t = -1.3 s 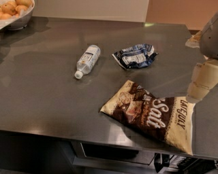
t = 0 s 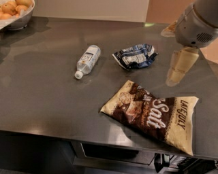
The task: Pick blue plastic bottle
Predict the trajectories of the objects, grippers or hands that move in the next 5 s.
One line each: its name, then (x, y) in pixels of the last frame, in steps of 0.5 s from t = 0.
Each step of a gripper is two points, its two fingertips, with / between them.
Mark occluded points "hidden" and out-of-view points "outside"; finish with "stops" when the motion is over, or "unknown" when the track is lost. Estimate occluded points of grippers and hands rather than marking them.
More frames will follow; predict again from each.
robot gripper: (162, 34)/(170, 85) (140, 30)/(152, 75) (118, 29)/(133, 68) (104, 30)/(122, 66) (91, 34)/(114, 67) (78, 39)/(107, 68) (68, 45)/(102, 70) (64, 51)/(101, 71) (64, 56)/(102, 71) (69, 57)/(99, 69) (74, 58)/(97, 66)

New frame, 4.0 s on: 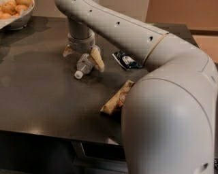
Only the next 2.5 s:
clear plastic water bottle: (88, 61) (88, 59) (89, 58) (89, 52) (88, 39) (88, 30)
robot gripper: (64, 56)/(102, 71) (69, 57)/(99, 69) (74, 58)/(97, 66) (77, 54)/(95, 60) (77, 41)/(95, 47) (76, 32)/(96, 38)

